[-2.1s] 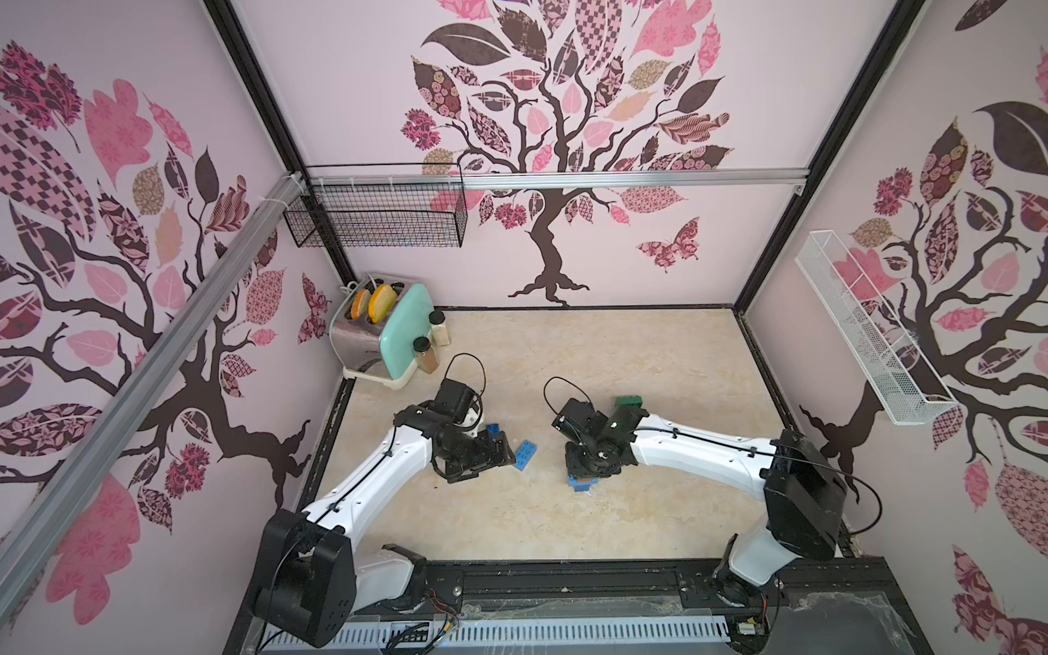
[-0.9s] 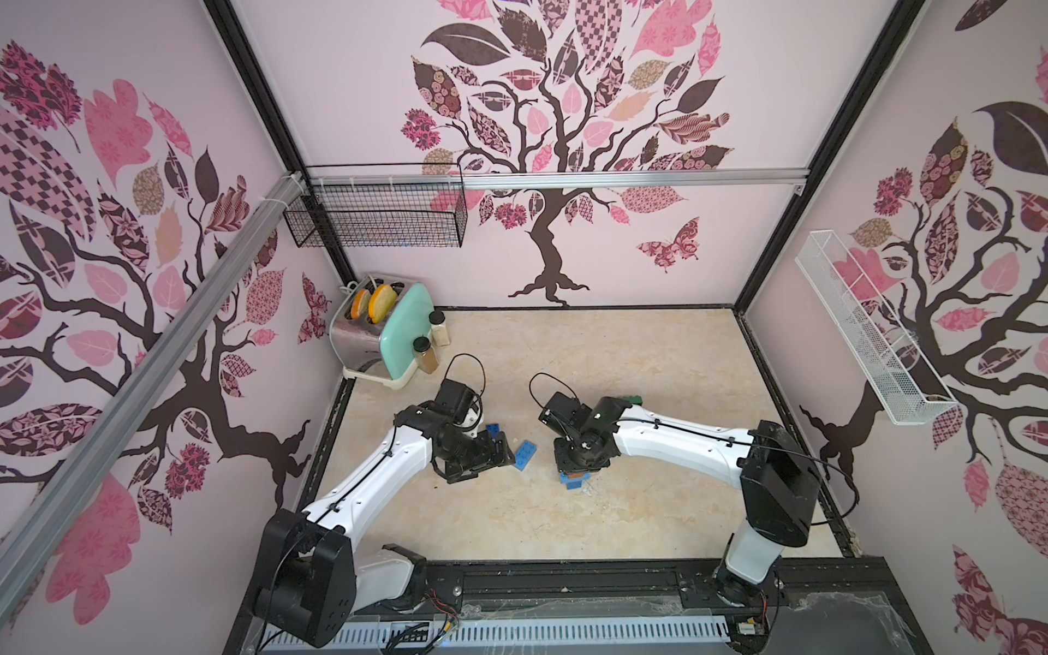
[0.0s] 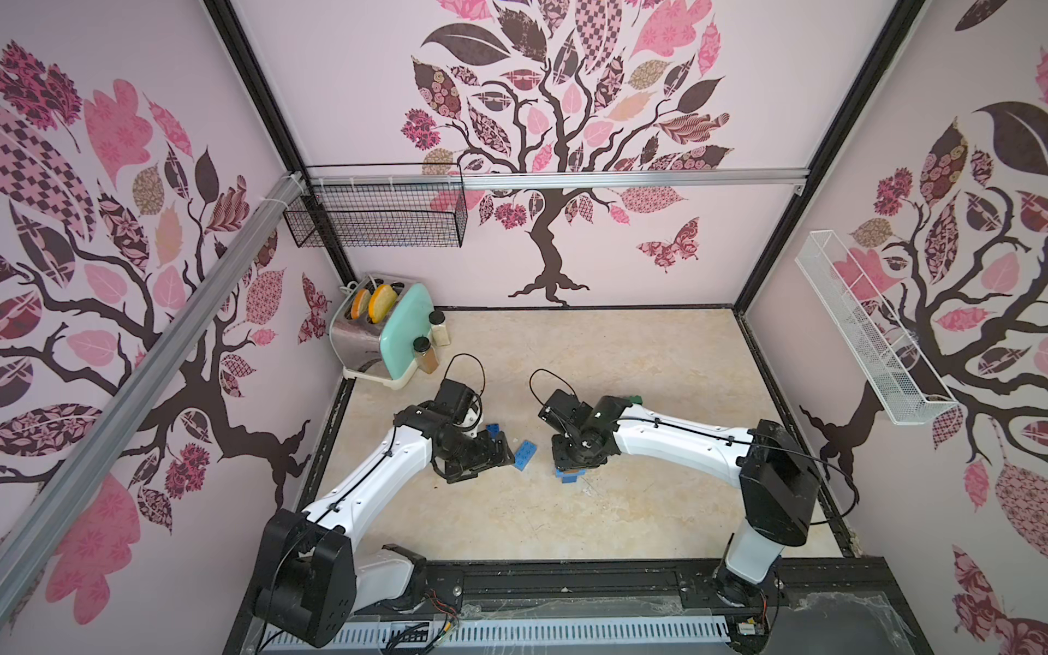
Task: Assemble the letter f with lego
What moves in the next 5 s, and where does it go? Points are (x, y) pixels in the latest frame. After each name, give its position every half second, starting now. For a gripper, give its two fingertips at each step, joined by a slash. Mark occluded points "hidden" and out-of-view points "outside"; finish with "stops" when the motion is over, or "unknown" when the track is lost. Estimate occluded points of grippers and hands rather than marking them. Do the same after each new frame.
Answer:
small blue lego brick: (493, 431) (493, 431) (493, 431) (496, 430) (519, 422) (525, 417) stops
robot's left gripper: (477, 474)/(513, 461) (468, 469)/(503, 452) (479, 444)/(508, 421) (485, 436)/(511, 412) (513, 429)/(541, 410) (498, 424)/(527, 403) (451, 459)/(484, 434) (447, 476)/(480, 450) (451, 483)/(486, 460) stops
robot's right gripper: (560, 462)/(576, 460) (550, 451)/(577, 449) (560, 421)/(601, 422) (568, 423)/(608, 424) (574, 421)/(614, 423) (566, 427)/(605, 427) (512, 416)/(546, 420) (512, 414)/(538, 421) (514, 412)/(534, 419) stops

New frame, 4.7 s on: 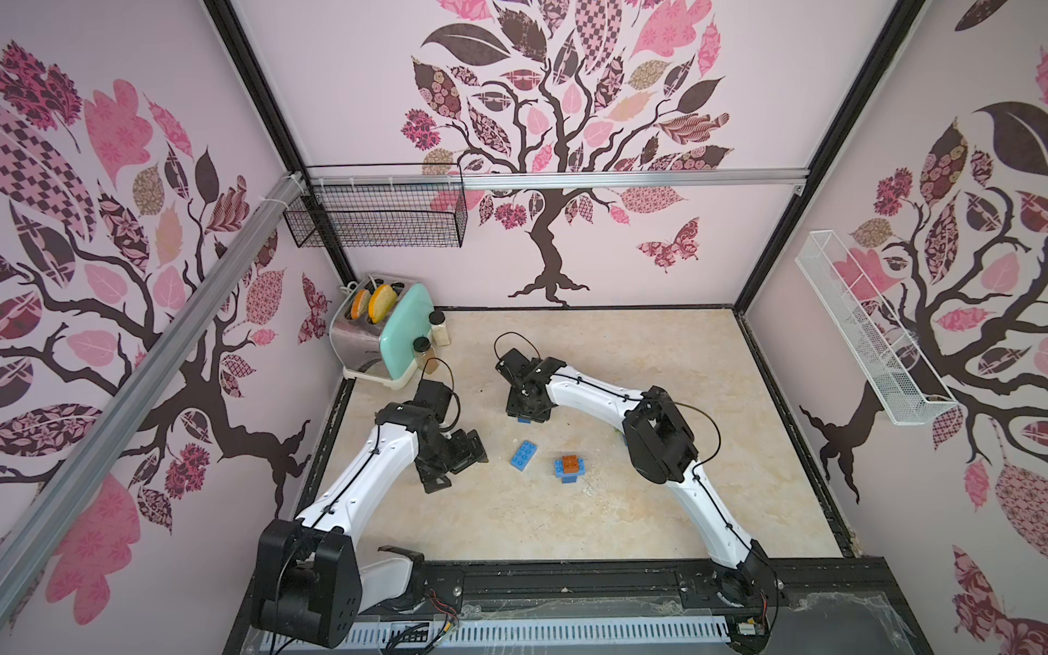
robot's left gripper: (451, 483)/(486, 461) (450, 483)/(485, 461) (459, 476)/(493, 455) (490, 470)/(518, 451) stops
robot's right gripper: (516, 410)/(532, 414) (519, 414)/(532, 415) (522, 394)/(536, 393) (561, 437)/(575, 436) (561, 455)/(575, 455) stops

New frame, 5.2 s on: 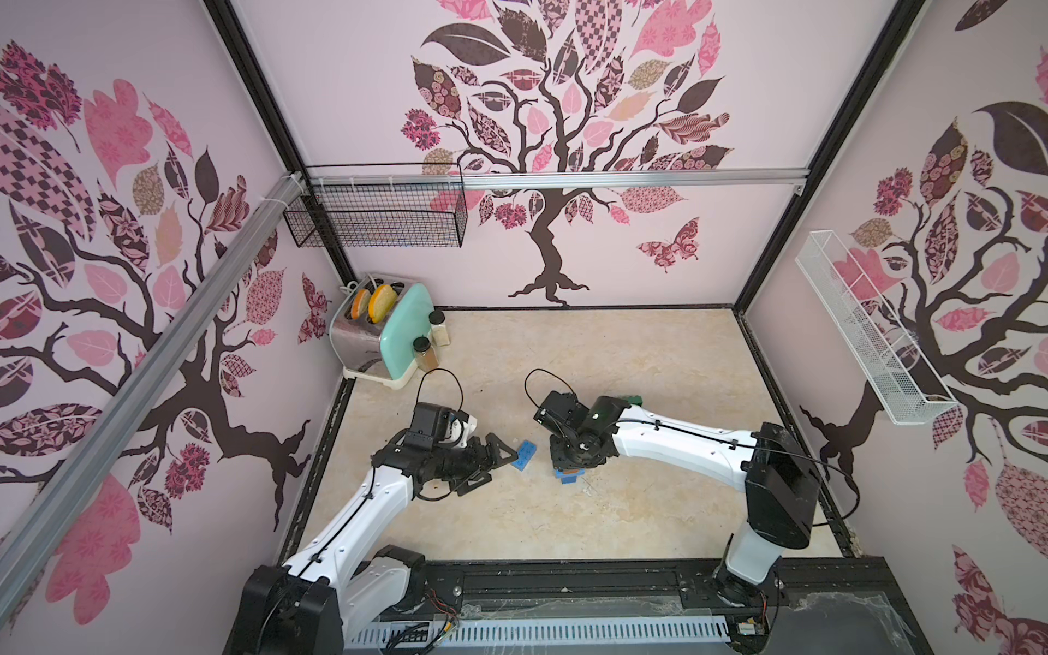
long light blue lego brick: (524, 455) (524, 455) (524, 455) (524, 455) (524, 455) (524, 455) (529, 452) (542, 441) stops
robot's left gripper: (492, 478)/(517, 457) (491, 478)/(517, 457) (491, 478)/(516, 457) (491, 478)/(516, 457) (490, 482)/(516, 458) (501, 477)/(523, 447) (513, 467)/(532, 436) (533, 437)/(552, 409) (484, 427)/(513, 402) (459, 471)/(490, 444) (461, 476)/(492, 450)
robot's right gripper: (560, 461)/(574, 460) (560, 461)/(574, 460) (559, 461)/(575, 459) (559, 465)/(578, 463) (542, 442)/(580, 437) (553, 425)/(596, 422) (562, 425)/(604, 422) (571, 419)/(613, 418) (553, 414)/(593, 412) (533, 423)/(570, 420) (530, 433)/(565, 432)

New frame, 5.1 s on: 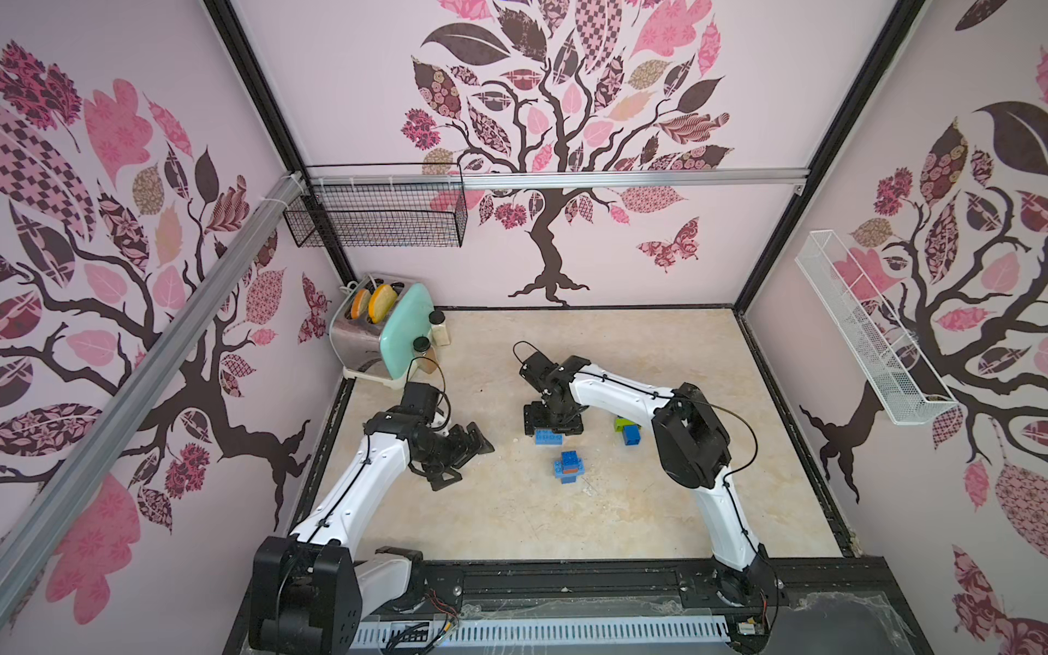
long light blue lego brick: (549, 436) (552, 437) (552, 437) (553, 437) (565, 427) (576, 432) (581, 452) stops
robot's left gripper: (461, 477)/(492, 450) (461, 479)/(493, 453) (462, 481)/(493, 455) (463, 481)/(494, 456) (468, 482)/(499, 458) (502, 481)/(527, 457) (514, 482)/(537, 460) (514, 483)/(537, 460) (513, 483)/(537, 460) (510, 484)/(533, 460) (505, 487)/(529, 464)
robot's right gripper: (530, 433)/(564, 433) (535, 437)/(565, 437) (535, 437)/(566, 438) (540, 436)/(565, 438) (536, 409)/(562, 409) (564, 443)/(591, 440) (561, 452)/(588, 448) stops

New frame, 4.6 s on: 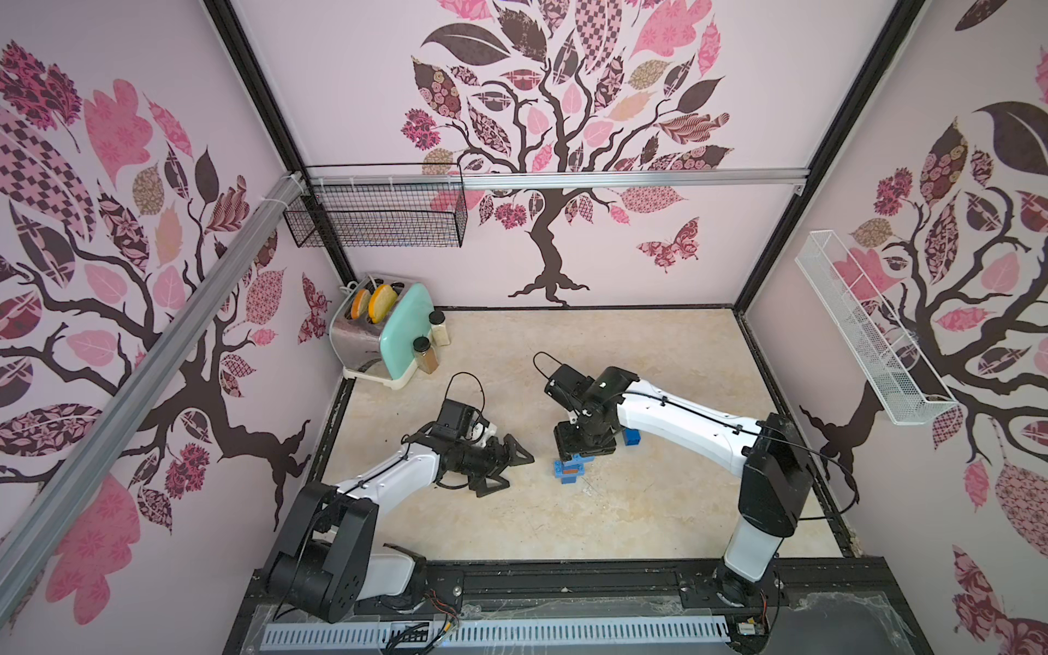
robot's left gripper: (509, 484)/(533, 461) (504, 488)/(529, 464) (502, 490)/(527, 467) (497, 493)/(522, 470) (495, 491)/(522, 468) (494, 481)/(522, 460) (503, 444)/(532, 442) (534, 441)/(555, 472) (546, 450)/(561, 479) stops

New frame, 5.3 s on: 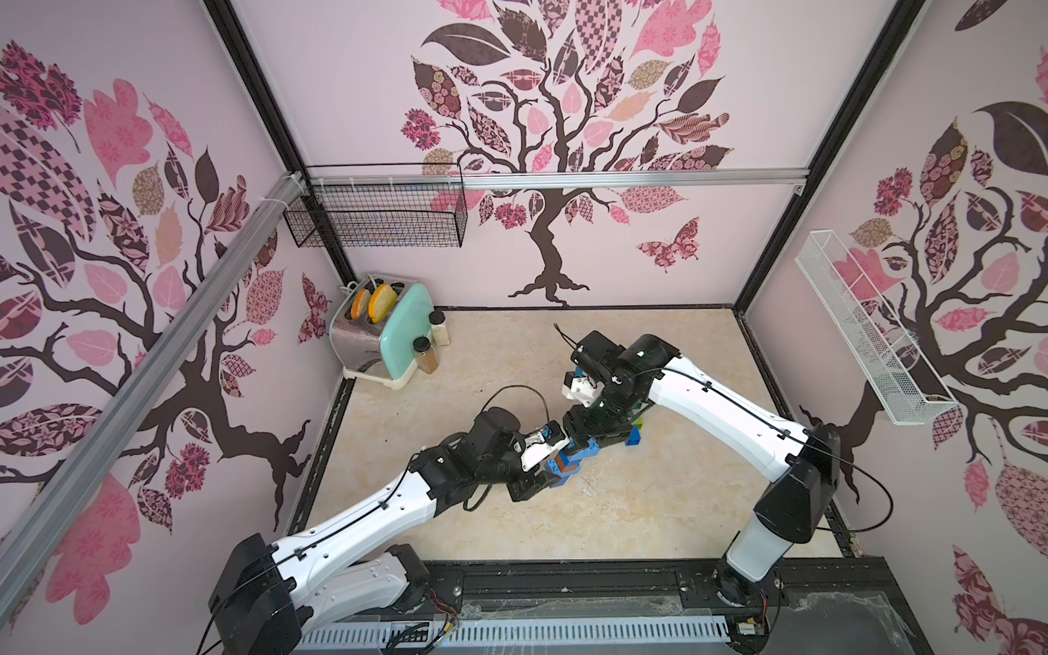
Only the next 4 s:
blue and orange lego stack: (562, 470) (560, 468) (562, 468) (570, 465) (575, 452) (573, 434) (570, 431) stops
small blue lego brick: (573, 457) (571, 455) (572, 453) (575, 444) (577, 429) (573, 411) stops
long light blue lego brick: (585, 449) (583, 447) (583, 445) (584, 434) (585, 418) (578, 401) (575, 399) (576, 407) (575, 409)
robot's left gripper: (548, 457)/(559, 480) (550, 460)/(558, 476) (551, 462)/(558, 476) (560, 469)/(567, 482) (565, 437)/(574, 440) (561, 425)/(569, 425) (560, 426)/(569, 425) (552, 427)/(565, 426) (509, 394)/(541, 388)
robot's right gripper: (565, 452)/(591, 448) (563, 451)/(590, 446) (562, 446)/(593, 442) (588, 384)/(626, 393) (614, 407)/(654, 414) (623, 424)/(663, 430) (623, 430)/(663, 436) (622, 431)/(662, 436) (627, 401)/(666, 407)

